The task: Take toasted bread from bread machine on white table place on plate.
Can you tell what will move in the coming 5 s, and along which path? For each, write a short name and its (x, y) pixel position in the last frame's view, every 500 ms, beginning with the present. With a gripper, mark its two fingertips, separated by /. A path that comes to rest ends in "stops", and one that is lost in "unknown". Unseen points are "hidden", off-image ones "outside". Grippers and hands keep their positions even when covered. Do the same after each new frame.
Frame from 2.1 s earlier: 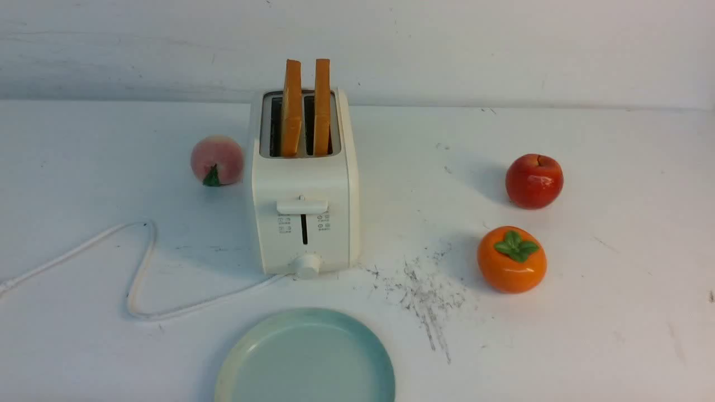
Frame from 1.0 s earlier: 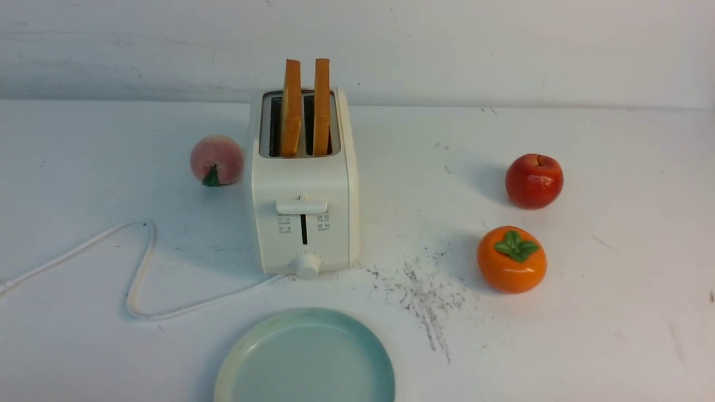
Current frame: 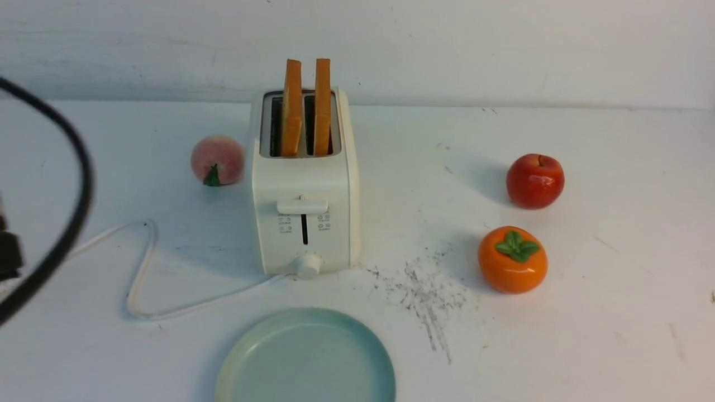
toast slice: (292, 114) (292, 114) (292, 114) (289, 110) (262, 86) (241, 183) (305, 361) (324, 361) (319, 372) (314, 382) (313, 384)
robot's left gripper: (6, 252)/(6, 252) (166, 137)/(166, 137) (282, 85)/(286, 84) (277, 115)/(311, 112) (258, 38)/(268, 38) (173, 153)/(185, 154) (283, 351)/(288, 358) (295, 370)/(301, 376) (294, 366)/(301, 372) (244, 326)/(282, 346) (166, 249)/(166, 249)
robot's right gripper: outside outside outside outside (691, 396)/(693, 396) (690, 382)/(692, 382) (682, 378)/(685, 378) (682, 379)/(685, 380) (681, 382)/(686, 382) (649, 286)/(654, 286) (454, 157)/(461, 157)

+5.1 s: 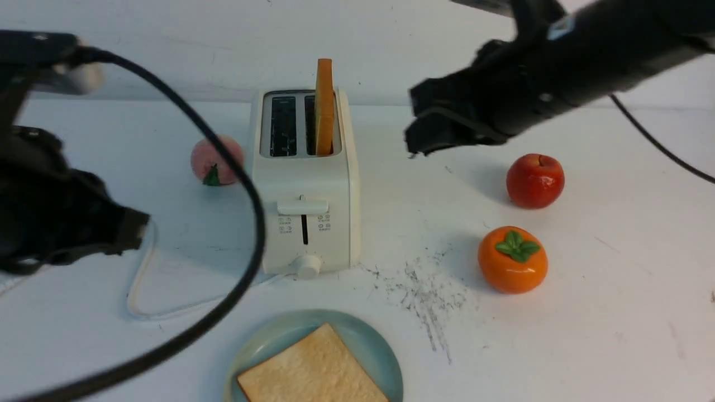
toast slice: (324, 113) (324, 113) (324, 84) (341, 215) (313, 353) (312, 374) (322, 377) (327, 379) stops
robot's left gripper: (126, 233)/(126, 233) outside outside outside outside outside outside outside outside outside outside
robot's right gripper: (407, 138)/(420, 137) (303, 105)/(345, 102) (332, 80)/(342, 79) (364, 143)/(373, 141) (333, 353)/(338, 349) (336, 355)/(353, 342) (425, 271)/(451, 250) (708, 79)/(709, 79) outside outside outside

